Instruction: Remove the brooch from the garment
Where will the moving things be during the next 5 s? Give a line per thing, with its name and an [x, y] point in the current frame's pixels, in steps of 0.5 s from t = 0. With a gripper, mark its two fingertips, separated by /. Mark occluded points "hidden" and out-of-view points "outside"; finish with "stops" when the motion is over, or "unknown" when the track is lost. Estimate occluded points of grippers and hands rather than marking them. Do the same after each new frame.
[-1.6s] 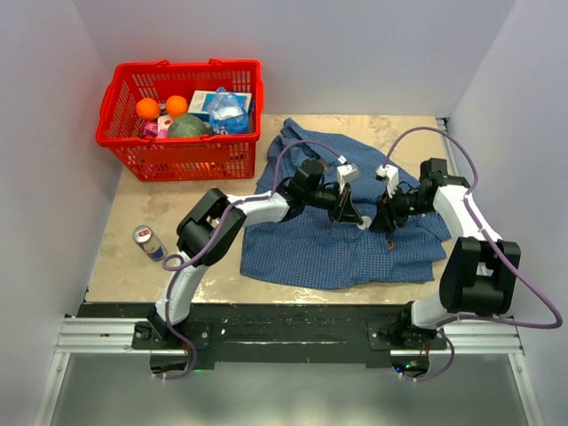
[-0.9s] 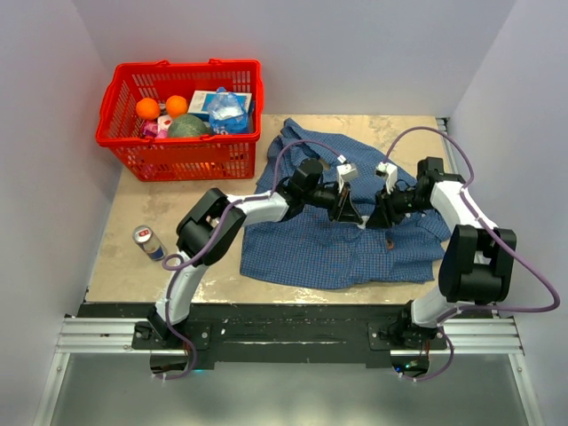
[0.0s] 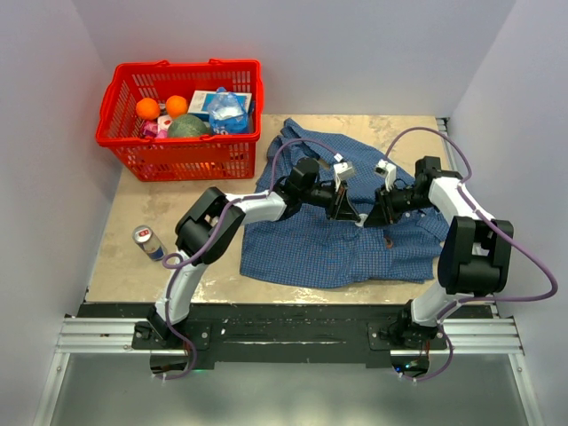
round silvery brooch: [361, 220] [361, 220] [361, 220] [361, 221] [362, 227] [359, 232] [358, 234] hidden hidden [330, 196] [331, 196]
robot's left gripper: [361, 220]/[361, 220] [361, 220]/[361, 220] [361, 220]/[361, 220] [361, 220]/[361, 220] [361, 232]/[361, 232] [357, 229]/[357, 229] [356, 233]/[356, 233] [355, 232]/[355, 232] [347, 217]/[348, 217] [333, 203]/[333, 203] [328, 191]/[328, 191]
robot's right gripper: [365, 223]/[367, 221] [364, 222]/[366, 220] [364, 221]/[366, 220] [364, 220]/[367, 219] [372, 219]/[377, 212] [373, 247]/[379, 237] [375, 239]/[375, 238] [375, 242]/[376, 241] [373, 241]/[376, 238] [371, 208]/[382, 194] [354, 197]/[363, 182]

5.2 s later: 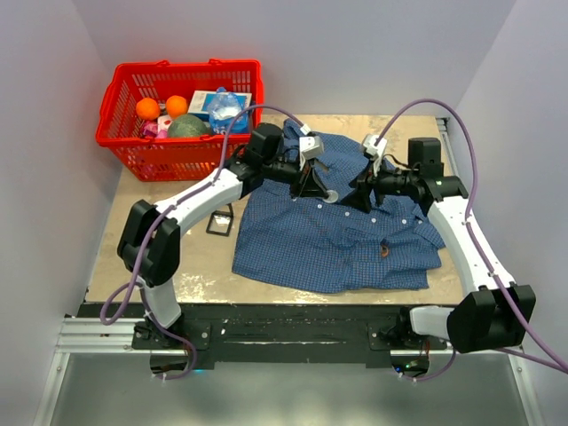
round silvery brooch: [331, 196] [334, 200] [334, 198] [334, 197] [333, 194] [332, 190] [332, 192] [326, 198] [316, 203] hidden hidden
blue checked shirt: [335, 218] [335, 218] [335, 218] [335, 218] [335, 218] [335, 218] [335, 218] [335, 218] [335, 216] [338, 201] [340, 194]
robot's left gripper: [328, 195]/[328, 195] [332, 199]/[332, 199] [332, 199]/[332, 199] [332, 197]/[332, 197] [332, 195]/[332, 195] [331, 192]/[331, 192] [330, 192]/[330, 192] [328, 191]/[328, 191] [307, 203]/[307, 203] [258, 207]/[258, 208] [232, 215]/[232, 215]
robot's right gripper: [342, 201]/[350, 185] [334, 206]/[340, 189] [331, 206]/[337, 190] [332, 202]/[338, 189] [332, 198]/[338, 188] [333, 193]/[339, 186] [340, 193]/[347, 183] [356, 216]/[361, 206] [373, 219]/[376, 215] [372, 184]/[376, 180] [364, 175]/[372, 169]

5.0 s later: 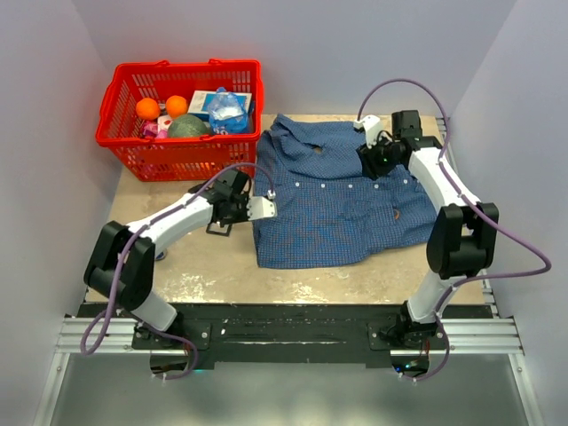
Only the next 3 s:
robot's left gripper: [231, 215]/[231, 215] [221, 216]/[221, 216] [219, 215]/[219, 219] [216, 215]/[216, 221] [213, 214]/[213, 223] [226, 209]/[228, 227] [258, 155]/[272, 183]
robot's right gripper: [364, 175]/[372, 168] [364, 178]/[372, 171] [363, 179]/[372, 172] [363, 179]/[372, 172] [361, 180]/[371, 172] [356, 178]/[377, 161] [380, 121]/[414, 113]

